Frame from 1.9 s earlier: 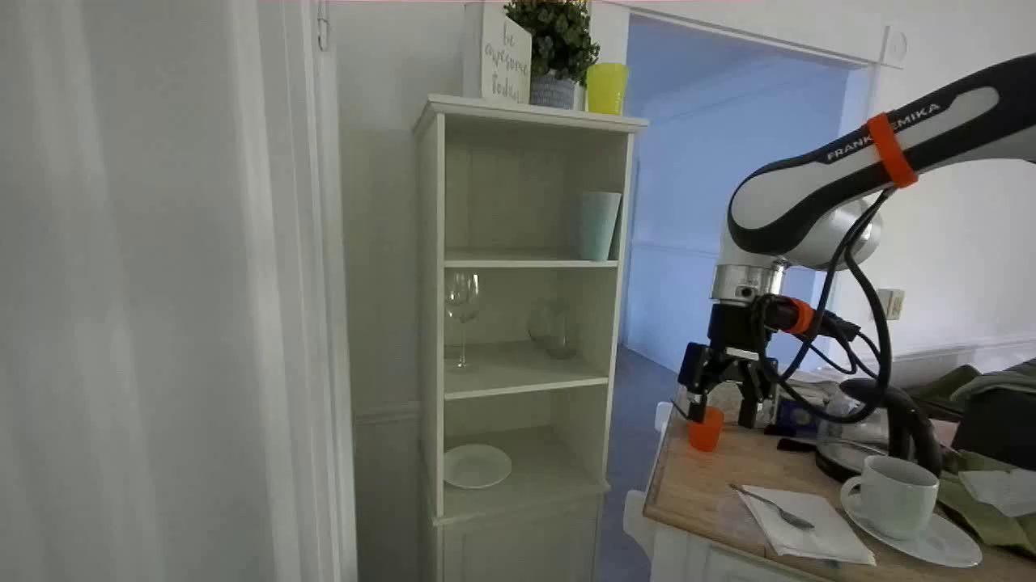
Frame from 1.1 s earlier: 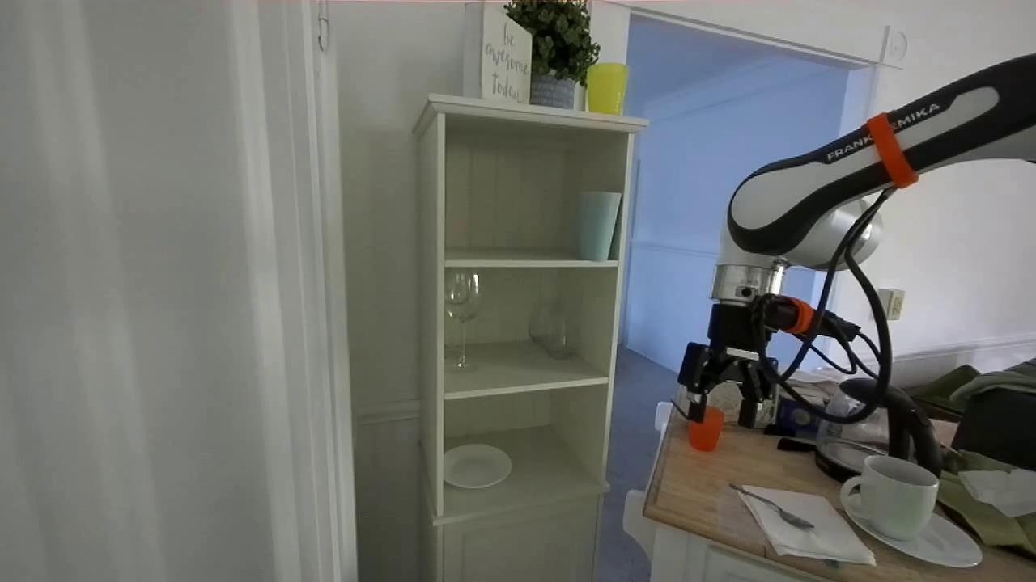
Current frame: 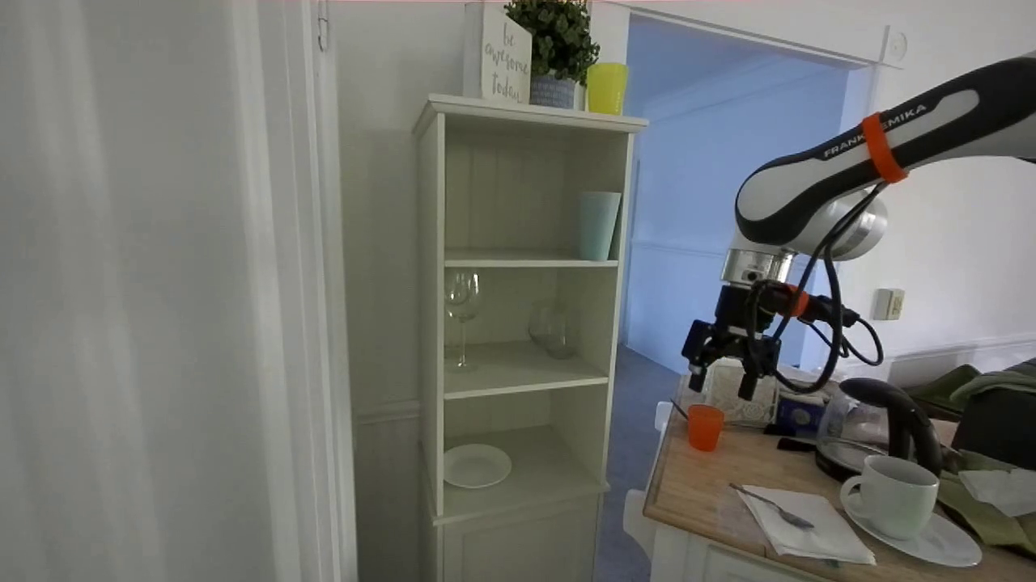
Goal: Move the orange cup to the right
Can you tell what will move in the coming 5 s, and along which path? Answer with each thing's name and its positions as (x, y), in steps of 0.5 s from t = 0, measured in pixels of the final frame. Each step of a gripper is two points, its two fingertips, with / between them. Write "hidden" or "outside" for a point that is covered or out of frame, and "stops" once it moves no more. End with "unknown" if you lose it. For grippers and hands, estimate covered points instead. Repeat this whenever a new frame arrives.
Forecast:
gripper: (743, 398)/(697, 391) (748, 372)/(703, 363) (734, 370)/(693, 364) (731, 380)/(690, 377) (729, 384)/(688, 380) (729, 384)/(688, 380) (728, 393)/(689, 391) (722, 403)/(685, 403) (713, 405)/(677, 407) (705, 413)/(683, 414) (699, 419)/(693, 420)

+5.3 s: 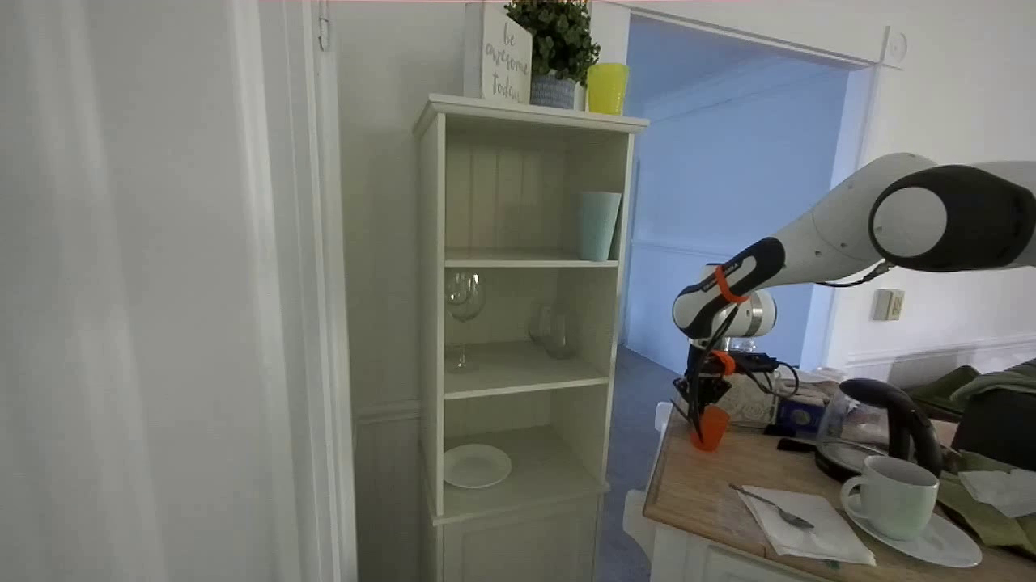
orange cup: (709, 428) (715, 409) (754, 383) (818, 393) (882, 402) (944, 411) (971, 424) (998, 436) (1023, 451) (1034, 483) (1034, 502)
gripper: (698, 418)/(697, 418) (700, 396)/(699, 396) (739, 372)/(737, 372) (806, 361)/(803, 361) (870, 375)/(867, 374) (921, 392)/(918, 391) (992, 417)/(989, 416) (996, 421)/(992, 420) (997, 428)/(994, 427) (1009, 460)/(1006, 459) (1022, 489)/(1018, 488)

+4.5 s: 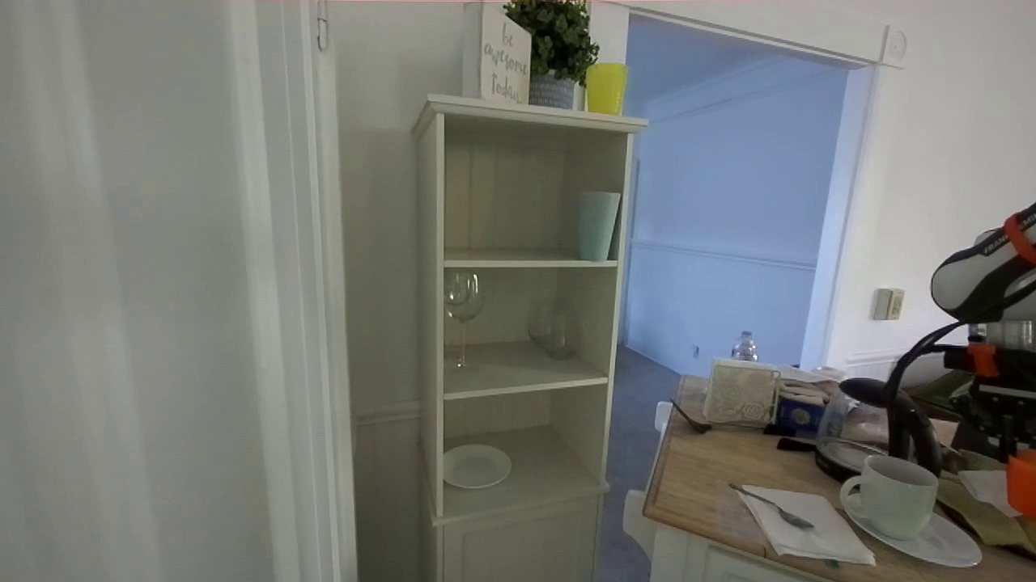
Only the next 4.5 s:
orange cup: (1034, 485) (1034, 504) (1034, 522) (1033, 532) (1028, 537) stops
gripper: (1011, 462)/(1007, 461) (1021, 490)/(1018, 489) (1013, 501)/(1009, 500) (1010, 509)/(1006, 508) (1001, 512)/(998, 511) (996, 518)/(992, 517) (1016, 523)/(971, 508) outside/(961, 472) outside/(964, 439) (1030, 435)/(961, 427)

